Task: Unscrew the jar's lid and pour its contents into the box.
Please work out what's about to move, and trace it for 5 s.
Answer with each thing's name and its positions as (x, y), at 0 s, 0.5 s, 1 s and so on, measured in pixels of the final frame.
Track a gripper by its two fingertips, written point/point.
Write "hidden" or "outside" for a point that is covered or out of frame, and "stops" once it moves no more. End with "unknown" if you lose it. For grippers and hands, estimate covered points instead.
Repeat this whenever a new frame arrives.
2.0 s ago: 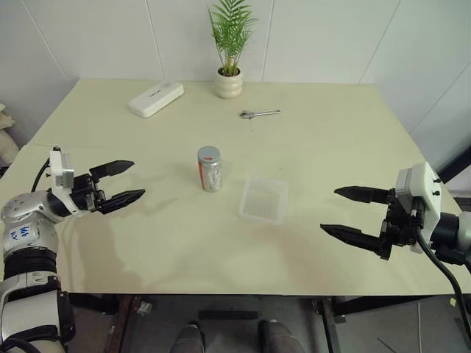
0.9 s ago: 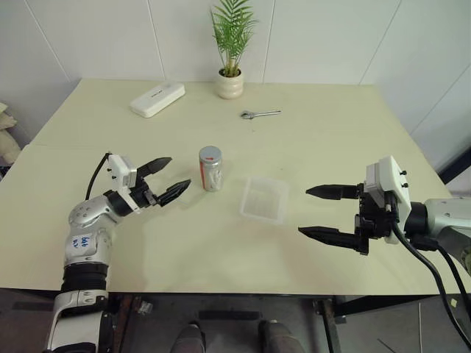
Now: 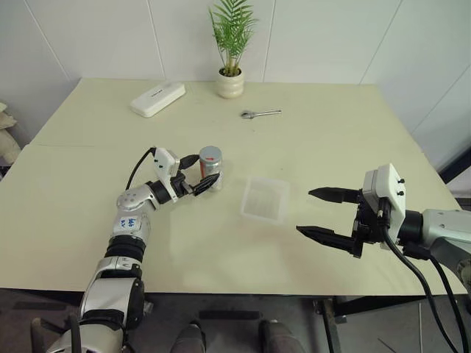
foil-wrapped jar: (210, 171) (210, 170) (212, 169) (210, 178) (220, 181) (226, 181) (225, 183) (228, 185) (235, 185) (240, 182) (237, 179)
gray lid with red arrow: (210, 154) (210, 152) (211, 152) (208, 161) (219, 163) (225, 162) (225, 164) (229, 166) (235, 167) (241, 163) (236, 160)
left gripper: (200, 156)/(220, 174) (205, 157)/(220, 171) (210, 158)/(220, 170) (210, 166)/(217, 183) (221, 169)/(227, 186) (226, 169)/(231, 188) (225, 171)/(231, 190) (229, 172)/(234, 191) (235, 171)/(240, 193) (240, 168)/(244, 190) (236, 166)/(240, 189)
right gripper: (308, 193)/(296, 227) (310, 192)/(297, 226) (306, 183)/(290, 216) (277, 147)/(252, 176) (248, 133)/(215, 155) (235, 144)/(203, 169) (229, 145)/(201, 168) (225, 151)/(206, 170) (226, 152)/(213, 174) (230, 149)/(219, 173) (223, 145)/(209, 182)

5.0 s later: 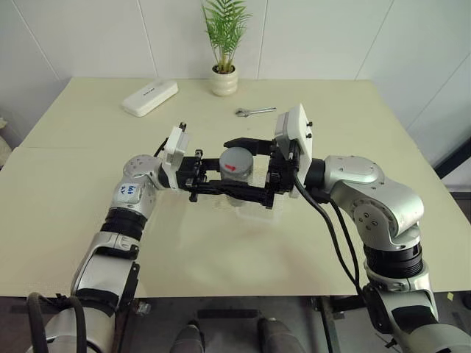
foil-wrapped jar: (237, 179) (232, 189) (230, 194) (230, 196) (228, 193) (225, 191) (223, 188) (226, 187) (229, 185) stops
gray lid with red arrow: (236, 160) (232, 170) (230, 176) (230, 178) (228, 174) (225, 172) (223, 169) (226, 168) (229, 166) stops
left gripper: (236, 166)/(240, 189) (232, 175)/(235, 197) (229, 180)/(233, 202) (229, 182)/(233, 205) (227, 178)/(232, 201) (225, 177)/(230, 200) (223, 174)/(228, 196) (226, 173)/(231, 195) (229, 171)/(234, 193) stops
right gripper: (223, 145)/(209, 182) (207, 144)/(194, 190) (201, 143)/(188, 190) (202, 145)/(190, 187) (206, 148)/(195, 190) (217, 147)/(207, 187) (225, 144)/(214, 184) (222, 137)/(210, 177) (212, 134)/(199, 173) (208, 138)/(195, 174) (222, 144)/(211, 181)

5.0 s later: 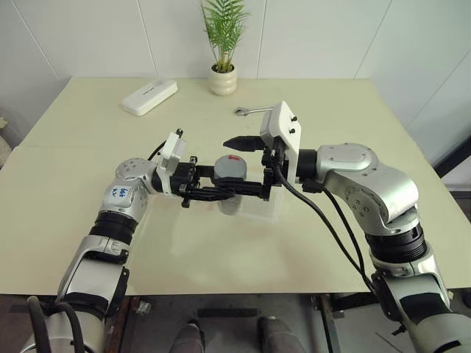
right gripper: (222, 144)/(211, 181) (243, 143)/(230, 181) (252, 151)/(240, 187) (249, 138)/(235, 176) (216, 138)/(203, 176) (215, 139)/(202, 175) (223, 143)/(211, 180) (228, 144)/(216, 181) (232, 144)/(221, 182) (229, 144)/(217, 183) (227, 142)/(215, 180)

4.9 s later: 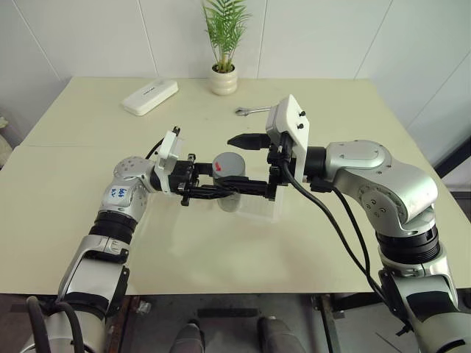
foil-wrapped jar: (229, 184) (229, 184) (229, 184) (229, 184) (229, 185) (229, 185) (228, 184) (227, 185) (228, 196) (227, 185) (226, 164)
gray lid with red arrow: (229, 165) (229, 165) (229, 165) (229, 165) (229, 165) (229, 165) (228, 164) (229, 154) (241, 127) (265, 133) (289, 173)
left gripper: (229, 170)/(234, 193) (229, 170)/(234, 193) (229, 170)/(234, 193) (229, 170)/(234, 193) (229, 171)/(234, 193) (229, 171)/(234, 193) (228, 170)/(234, 192) (226, 169)/(232, 191) (228, 182)/(232, 203) (228, 172)/(231, 194) (229, 152)/(232, 172)
right gripper: (227, 142)/(215, 180) (227, 142)/(216, 179) (230, 143)/(218, 180) (229, 144)/(217, 182) (227, 147)/(217, 182) (226, 149)/(218, 179) (225, 149)/(218, 177) (225, 138)/(218, 167) (239, 111)/(230, 141) (267, 117)/(254, 144) (299, 156)/(280, 179)

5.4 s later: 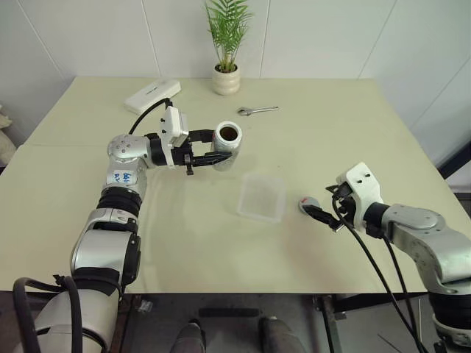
foil-wrapped jar: (226, 146) (245, 153) (265, 152) (280, 145) (285, 146) (258, 140) (217, 122) (202, 128) (204, 153) (202, 165) (200, 167)
gray lid with red arrow: (309, 205) (313, 206) (315, 207) (317, 208) (318, 209) (316, 208) (313, 205) stops
left gripper: (230, 135)/(232, 154) (246, 150)/(252, 145) (269, 152)/(276, 153) (283, 148)/(290, 153) (288, 150)/(294, 154) (259, 139)/(268, 144) (213, 115)/(227, 123) (197, 118)/(212, 127) (201, 142)/(214, 153) (198, 154)/(214, 169) (188, 165)/(201, 186)
right gripper: (325, 188)/(302, 207) (326, 190)/(311, 224) (325, 187)/(309, 221) (321, 185)/(304, 218) (320, 181)/(303, 215) (321, 180)/(305, 213) (321, 181)/(306, 214) (320, 182)/(308, 217) (319, 186)/(308, 222) (321, 186)/(310, 221) (327, 185)/(318, 221)

